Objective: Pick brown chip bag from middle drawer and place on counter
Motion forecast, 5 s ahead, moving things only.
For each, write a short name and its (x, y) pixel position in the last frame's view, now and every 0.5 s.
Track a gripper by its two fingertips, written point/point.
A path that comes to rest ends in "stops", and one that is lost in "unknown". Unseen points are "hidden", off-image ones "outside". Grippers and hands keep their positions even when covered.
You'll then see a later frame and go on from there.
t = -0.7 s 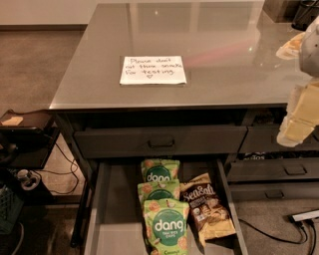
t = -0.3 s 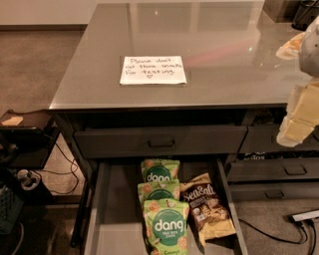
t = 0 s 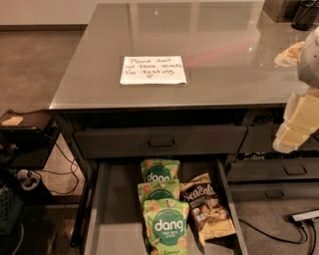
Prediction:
robot gripper: (275, 62)/(279, 149) (252, 91)/(254, 171) (235, 113)/(238, 187) (221, 132)/(225, 200) (207, 152)/(212, 213) (207, 158)/(216, 216) (208, 163)/(218, 217) (209, 169)/(220, 219) (210, 175)/(221, 223) (211, 179)/(222, 226) (210, 181)/(222, 228)

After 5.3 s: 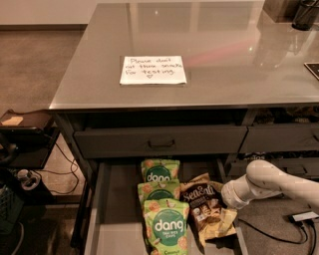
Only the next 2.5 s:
robot gripper: (209, 183)/(221, 231) (207, 187)/(219, 231) (206, 192)/(215, 225) (207, 196)/(213, 219) (213, 198)/(216, 218) (216, 199)/(219, 217)

